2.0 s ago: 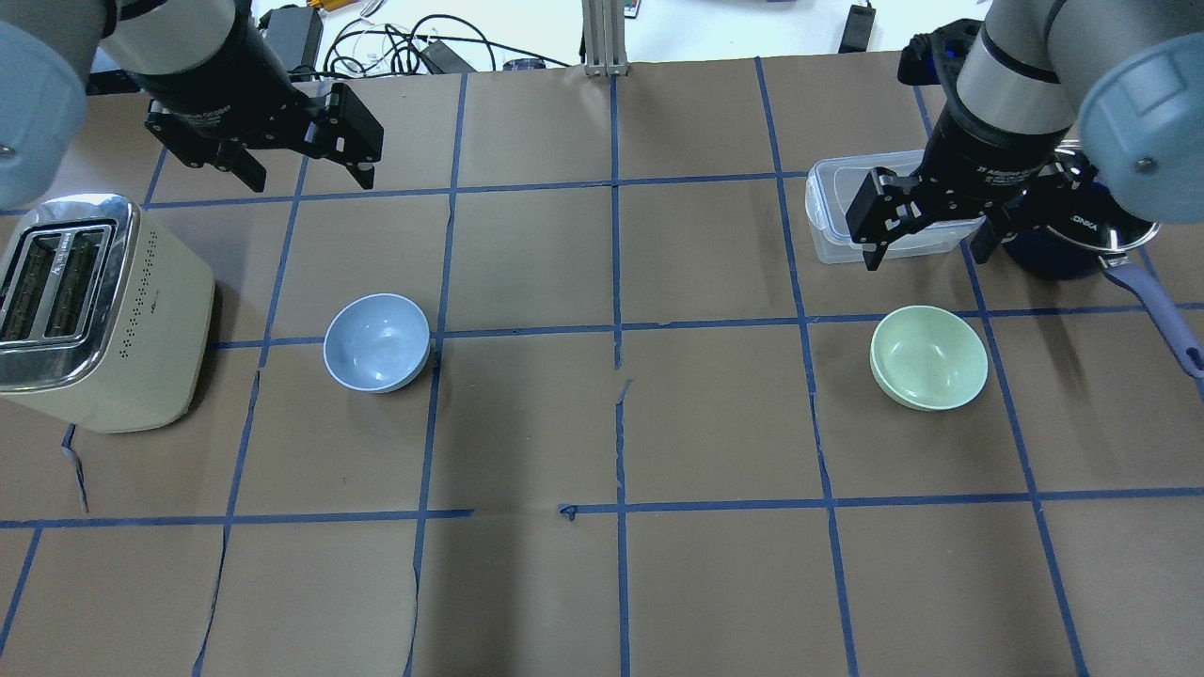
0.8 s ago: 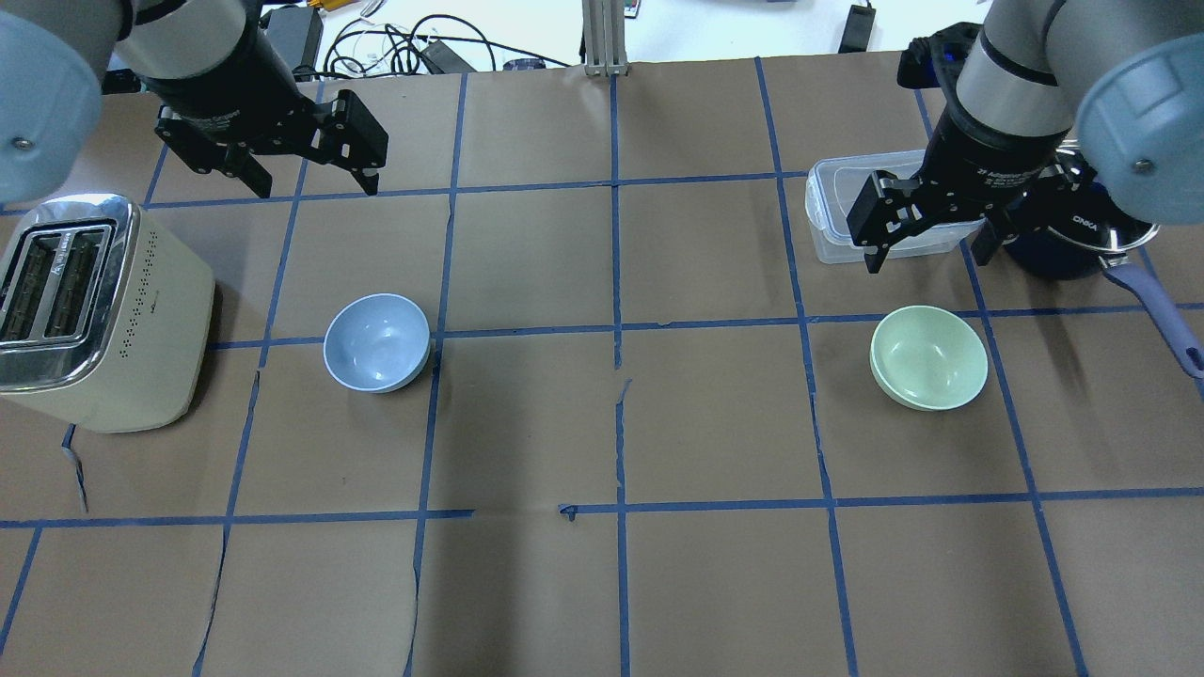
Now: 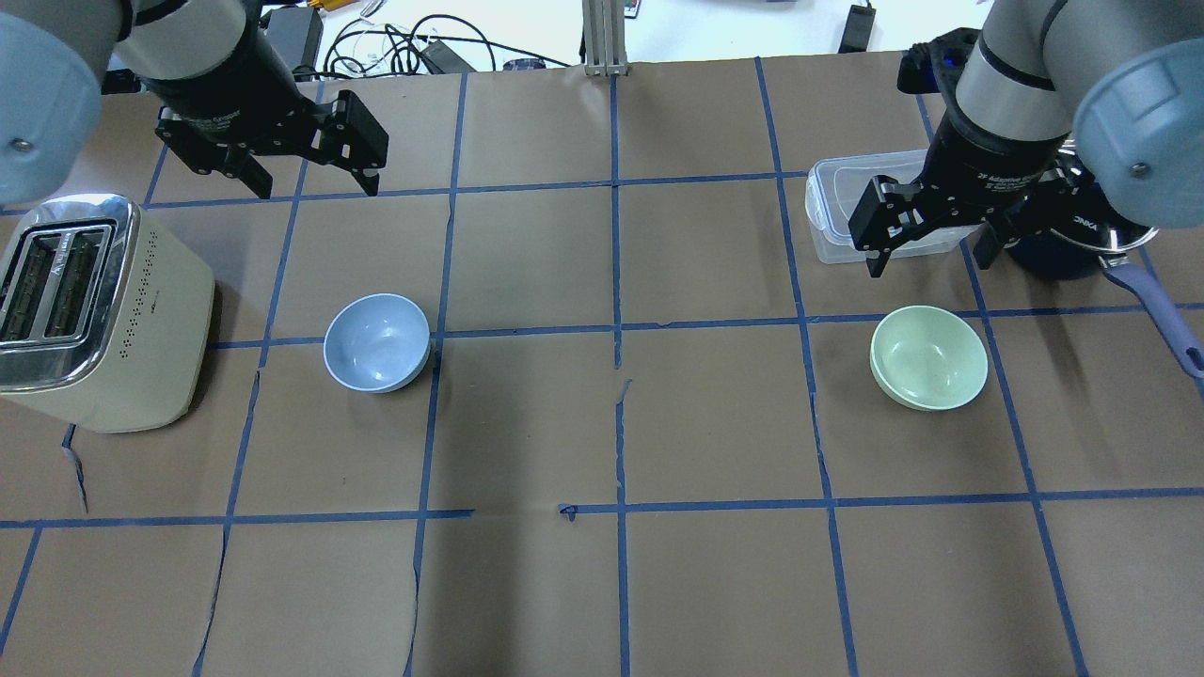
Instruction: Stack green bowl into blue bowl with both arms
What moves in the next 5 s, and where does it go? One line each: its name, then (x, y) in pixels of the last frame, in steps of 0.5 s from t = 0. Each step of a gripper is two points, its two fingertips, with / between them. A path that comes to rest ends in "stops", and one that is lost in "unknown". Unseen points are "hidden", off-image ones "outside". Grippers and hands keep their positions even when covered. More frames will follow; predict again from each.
blue bowl: (376, 342) (376, 342) (376, 342) (376, 342) (376, 342) (383, 340) (420, 329) (510, 304) (589, 292) (614, 297) (621, 303)
robot's left gripper: (266, 193)/(366, 192) (268, 195)/(367, 194) (261, 234)/(353, 230) (250, 304)/(330, 293) (301, 345)/(367, 338) (345, 376)/(377, 372) (377, 352)/(381, 351) (462, 331)/(466, 330) (560, 325)/(564, 323) (589, 332)/(592, 330) (582, 332)/(597, 322)
robot's right gripper: (876, 269)/(974, 261) (886, 269)/(985, 260) (883, 268)/(983, 260) (884, 269)/(984, 260) (883, 264)/(983, 256) (884, 271)/(983, 262) (875, 289)/(971, 281) (877, 292)/(973, 284) (870, 320)/(961, 313) (850, 334)/(928, 329) (841, 348)/(915, 344)

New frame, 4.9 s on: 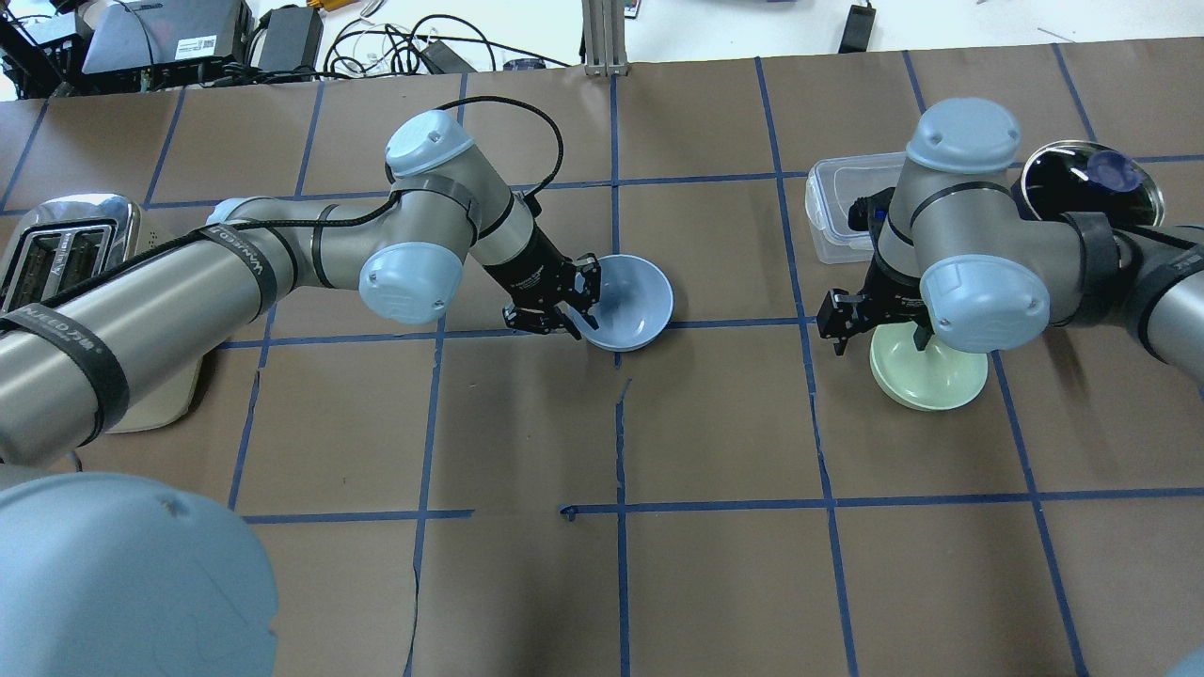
green bowl: (927, 357) (927, 357) (928, 357) (924, 339) (866, 302) (705, 282) (635, 284) (625, 292) stops
robot's left gripper: (585, 334)/(597, 326) (509, 291)/(559, 272) (385, 246)/(446, 243) (269, 223)/(345, 224) (261, 224)/(344, 223) (266, 225)/(355, 220) (260, 206)/(356, 200) (262, 195)/(360, 184) stops
robot's right gripper: (842, 346)/(916, 342) (838, 355)/(907, 353) (859, 368)/(884, 367) (866, 335)/(870, 336) (764, 277)/(767, 278) (651, 256)/(654, 258) (600, 258)/(602, 260) (582, 264)/(596, 276) (589, 223)/(641, 258) (711, 166)/(787, 189) (845, 197)/(935, 202)

